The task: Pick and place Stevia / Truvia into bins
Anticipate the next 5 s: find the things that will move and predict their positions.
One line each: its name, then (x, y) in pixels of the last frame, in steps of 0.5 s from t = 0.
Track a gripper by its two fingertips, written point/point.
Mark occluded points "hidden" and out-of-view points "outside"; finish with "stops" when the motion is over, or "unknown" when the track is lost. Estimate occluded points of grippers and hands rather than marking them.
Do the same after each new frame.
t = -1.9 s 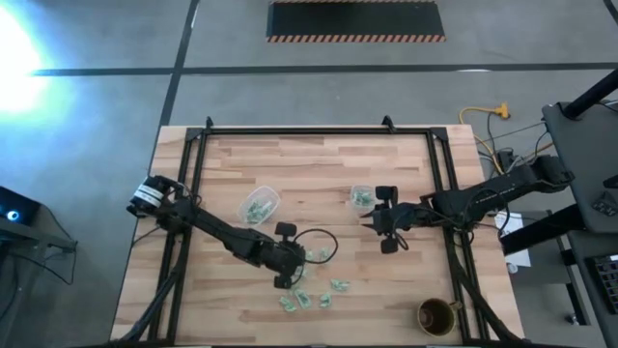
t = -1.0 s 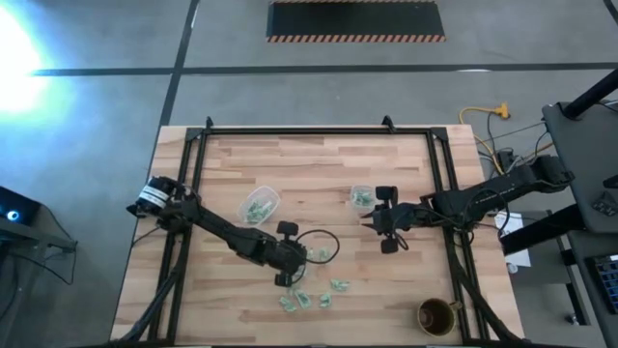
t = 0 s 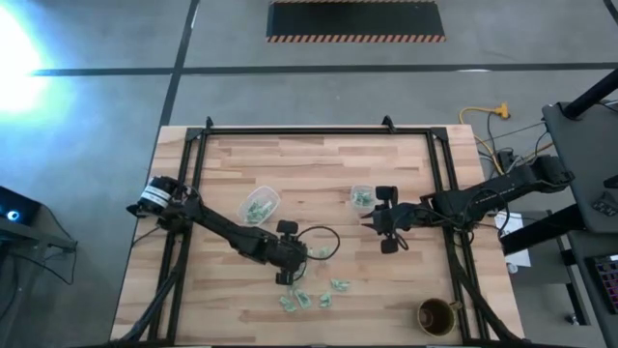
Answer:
green sweetener packet: (308, 253) (309, 252) (303, 243) (284, 226) (265, 210) (260, 208) stops
robot's left gripper: (302, 247)/(301, 258) (301, 250)/(301, 252) (300, 236)/(300, 236) (269, 205)/(270, 205) (254, 203)/(254, 204) (253, 202)/(255, 206) stops
robot's right gripper: (362, 223)/(362, 219) (363, 223)/(362, 219) (362, 223)/(362, 219) (362, 223)/(362, 219) (361, 223)/(361, 219) (362, 223)/(361, 219) (358, 249)/(356, 245) (353, 270)/(350, 266) (346, 280)/(344, 276) (349, 286)/(343, 276) (348, 291)/(341, 280)

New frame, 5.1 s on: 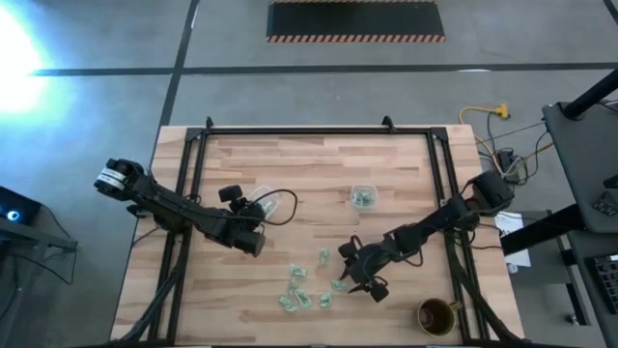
green sweetener packet: (340, 285) (340, 285) (336, 285) (335, 284) (338, 267) (354, 222) (363, 198) stops
robot's left gripper: (253, 201)/(256, 208) (253, 201)/(256, 208) (253, 201)/(257, 208) (253, 201)/(256, 208) (253, 201)/(256, 208) (253, 201)/(257, 208) (254, 201)/(257, 208) (254, 201)/(257, 208) (254, 201)/(257, 208) (259, 202)/(262, 210) (290, 227)/(291, 236)
robot's right gripper: (347, 291)/(340, 281) (345, 291)/(339, 280) (342, 284)/(339, 278) (341, 281)/(341, 281) (344, 266)/(344, 266) (359, 221)/(359, 221) (370, 197)/(370, 197) (370, 197)/(370, 197) (370, 197)/(370, 193) (367, 197)/(369, 190) (366, 213)/(366, 207)

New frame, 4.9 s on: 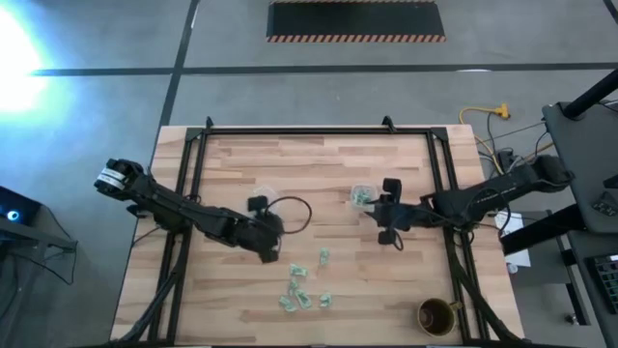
green sweetener packet: (298, 271) (298, 271) hidden hidden hidden hidden hidden hidden hidden (257, 207) (257, 203)
robot's left gripper: (282, 221)/(284, 229) (299, 249)/(298, 257) (307, 266)/(305, 275) (306, 266)/(303, 275) (302, 267)/(299, 275) (300, 265)/(298, 273) (297, 267)/(297, 268) (299, 250)/(299, 251) (279, 221)/(279, 221) (260, 208)/(260, 209) (258, 197)/(259, 198)
robot's right gripper: (366, 211)/(367, 204) (363, 223)/(363, 217) stops

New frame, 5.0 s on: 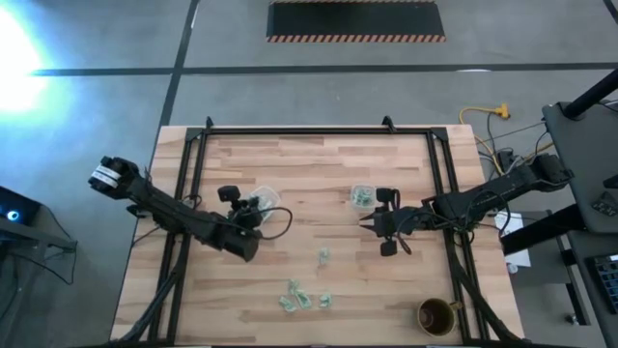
robot's left gripper: (258, 197)/(259, 198) (257, 195)/(260, 200) (265, 204)/(268, 211) stops
robot's right gripper: (361, 224)/(361, 221) (361, 224)/(361, 221) (354, 250)/(353, 247) (333, 260)/(330, 255) (326, 267)/(321, 257) (325, 264)/(320, 252) (325, 264)/(320, 252) (323, 265)/(318, 254) (326, 262)/(322, 251) stops

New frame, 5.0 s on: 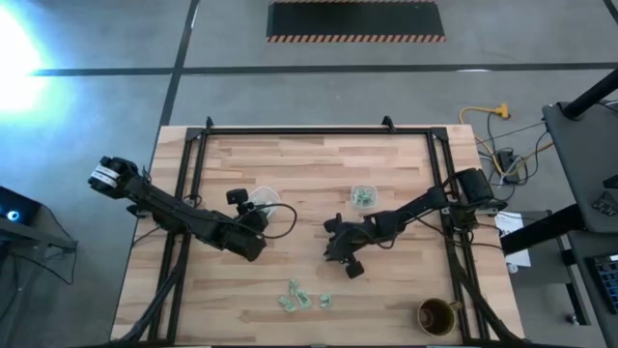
green sweetener packet: (327, 255) (327, 252) (337, 235) (359, 202) stops
robot's left gripper: (264, 205)/(267, 211) (264, 204)/(267, 211) (265, 205)/(267, 211) (265, 205)/(268, 211) (266, 205)/(268, 211) (266, 205)/(269, 211) (267, 205)/(269, 211) (281, 229)/(282, 236) (281, 261)/(280, 268) (279, 295)/(277, 302) (286, 296)/(283, 303)
robot's right gripper: (327, 258)/(325, 254) (326, 256)/(325, 254) (336, 237)/(336, 236) (358, 203)/(358, 202) (364, 192)/(364, 190) (361, 194)/(362, 191) (360, 195)/(362, 187) (359, 206)/(360, 198) (359, 221)/(359, 213) stops

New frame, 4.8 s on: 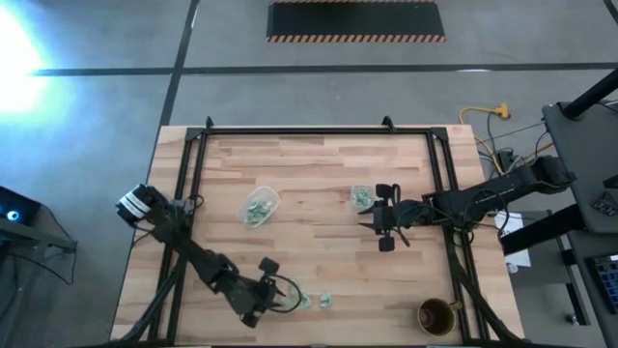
green sweetener packet: (288, 304) (288, 304) (289, 305) (290, 298) (289, 284) (278, 245) (268, 216) (259, 209) stops
robot's left gripper: (285, 297)/(282, 305) (285, 295)/(283, 302) (286, 299)/(284, 307) (285, 303)/(285, 303) (287, 284)/(287, 284) (275, 237)/(275, 237) (265, 213)/(265, 213) (249, 209)/(249, 209) (248, 212)/(248, 212) stops

